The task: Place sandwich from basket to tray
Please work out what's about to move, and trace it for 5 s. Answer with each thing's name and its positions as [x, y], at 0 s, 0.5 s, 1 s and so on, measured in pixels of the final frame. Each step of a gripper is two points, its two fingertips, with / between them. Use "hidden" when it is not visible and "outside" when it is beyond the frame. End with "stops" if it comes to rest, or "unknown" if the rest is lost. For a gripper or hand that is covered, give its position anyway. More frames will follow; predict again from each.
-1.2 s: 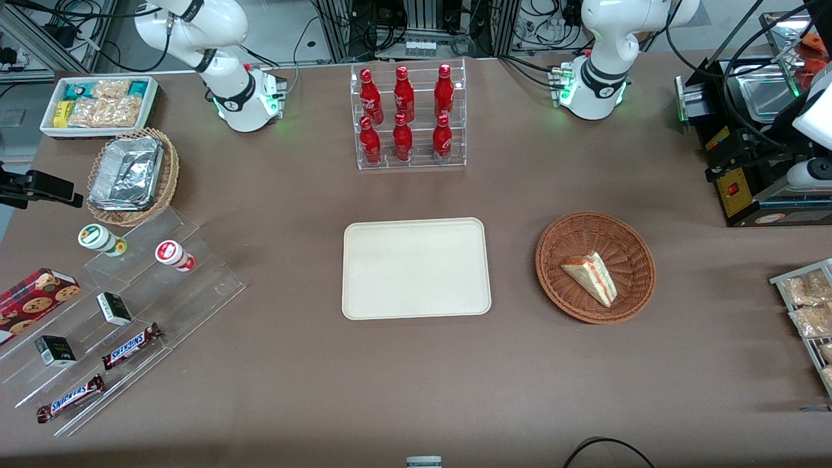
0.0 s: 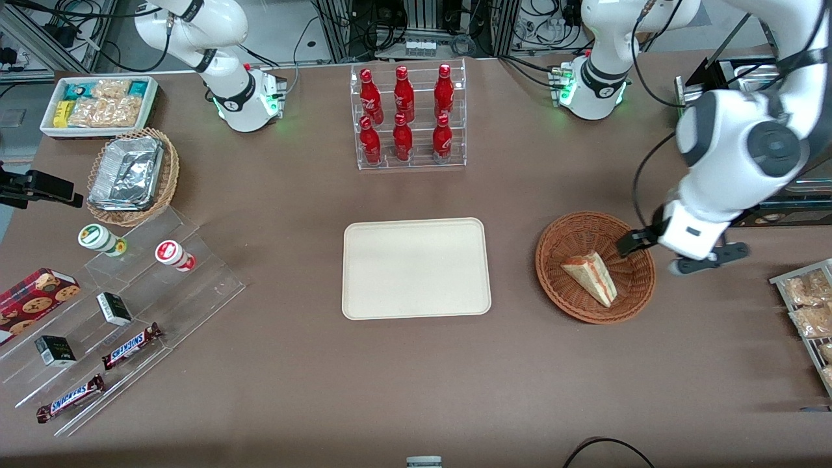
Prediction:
triangular sandwich: [591, 277] [591, 277] [592, 278] [593, 278] [594, 279] [607, 272] [563, 270] [495, 278] [442, 283] [414, 273] [413, 270]
gripper: [621, 254]/[660, 243] [602, 265]/[627, 240] [583, 267]/[606, 243] [577, 273]/[599, 250] [580, 273]/[593, 261] [605, 259]/[612, 252] [561, 254]/[568, 250] [483, 248]/[490, 245] [432, 264]/[439, 263] [410, 253]/[417, 252] [404, 253]/[423, 252]

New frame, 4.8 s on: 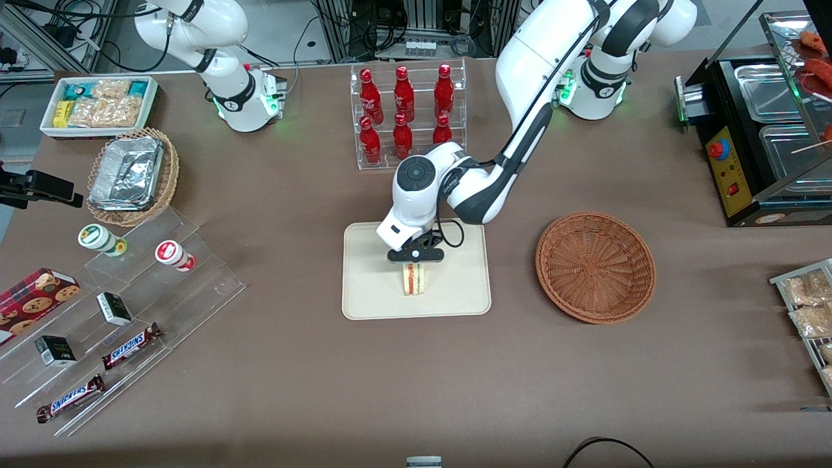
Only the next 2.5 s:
gripper: [407, 252]/[419, 252] [396, 258]/[432, 255] [471, 263]/[512, 248] [601, 235]/[649, 223] [676, 195]/[728, 193] [709, 202]/[764, 198]

